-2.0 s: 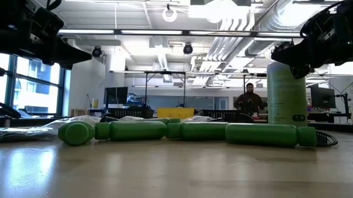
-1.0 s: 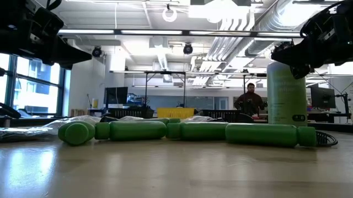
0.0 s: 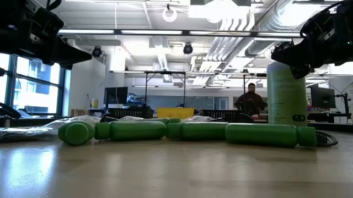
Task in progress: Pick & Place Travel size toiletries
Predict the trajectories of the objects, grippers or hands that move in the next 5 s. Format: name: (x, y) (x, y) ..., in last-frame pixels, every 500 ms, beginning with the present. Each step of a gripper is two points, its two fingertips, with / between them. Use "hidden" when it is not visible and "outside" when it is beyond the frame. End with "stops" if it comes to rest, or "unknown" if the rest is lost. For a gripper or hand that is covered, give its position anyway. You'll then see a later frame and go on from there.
robot's left gripper: (91, 58)/(91, 58) (91, 58)/(91, 58) (92, 57)/(92, 57) (93, 58)/(93, 58) (95, 59)/(95, 59) (95, 56)/(95, 56) (95, 58)/(95, 58) (98, 66)/(98, 66) (107, 74)/(107, 74) (117, 80)/(117, 80) (97, 82)/(97, 82)
robot's right gripper: (272, 59)/(272, 59) (272, 58)/(272, 58) (271, 45)/(271, 45) (265, 55)/(265, 55) (251, 38)/(251, 38) (244, 27)/(244, 27) (243, 30)/(243, 30) stops

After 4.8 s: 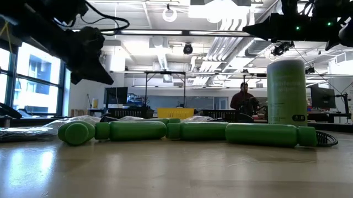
robot's left gripper: (111, 83)/(111, 83) (78, 88)/(78, 88) (72, 92)/(72, 92) (63, 98)/(65, 96) (60, 100)/(69, 94) (44, 109)/(56, 106) (43, 125)/(56, 120) (47, 127)/(61, 122) (55, 124)/(65, 119) (50, 129)/(56, 127) (51, 129)/(56, 127)

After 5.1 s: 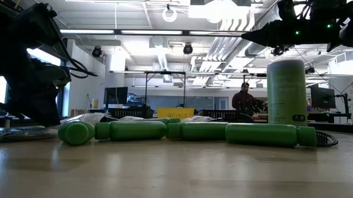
white plastic-wrapped packet: (79, 122) (92, 111) (98, 106) (101, 103) (112, 89) (122, 73) (124, 68) (128, 70) (131, 72) (137, 84) (140, 94)
robot's left gripper: (51, 129)/(56, 127) (67, 121)/(68, 120) (78, 110)/(78, 109) (80, 108)/(80, 108) (94, 97)/(94, 97) (108, 81)/(108, 81) (111, 75)/(111, 75) (114, 74)/(114, 74) (120, 79)/(120, 79) (121, 86)/(121, 86) (125, 96)/(125, 96)

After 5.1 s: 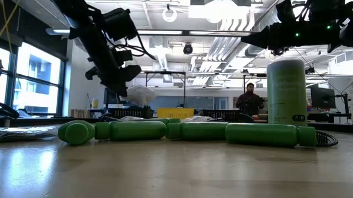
white plastic-wrapped packet: (140, 96) (136, 110) (136, 113) stops
robot's left gripper: (125, 96)/(125, 96) (121, 95)/(126, 96) (126, 90)/(132, 91) (139, 86)/(140, 86) (143, 84)/(144, 84) (144, 84)/(145, 84) (157, 82)/(157, 82) (158, 66)/(158, 66) (156, 69)/(156, 68) (157, 70)/(157, 69) (157, 72)/(157, 70)

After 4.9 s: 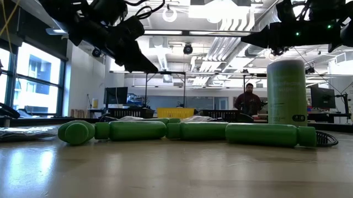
robot's left gripper: (157, 72)/(157, 71) (158, 74)/(156, 68) (159, 72)/(158, 65) (148, 82)/(143, 75) (150, 103)/(142, 99) (147, 121)/(139, 117) (143, 124)/(135, 121) (146, 134)/(138, 133) stops
robot's right gripper: (241, 40)/(241, 40) (241, 40)/(241, 40) (240, 43)/(240, 43) (240, 45)/(240, 45) (240, 50)/(240, 50) (241, 53)/(241, 53) stops

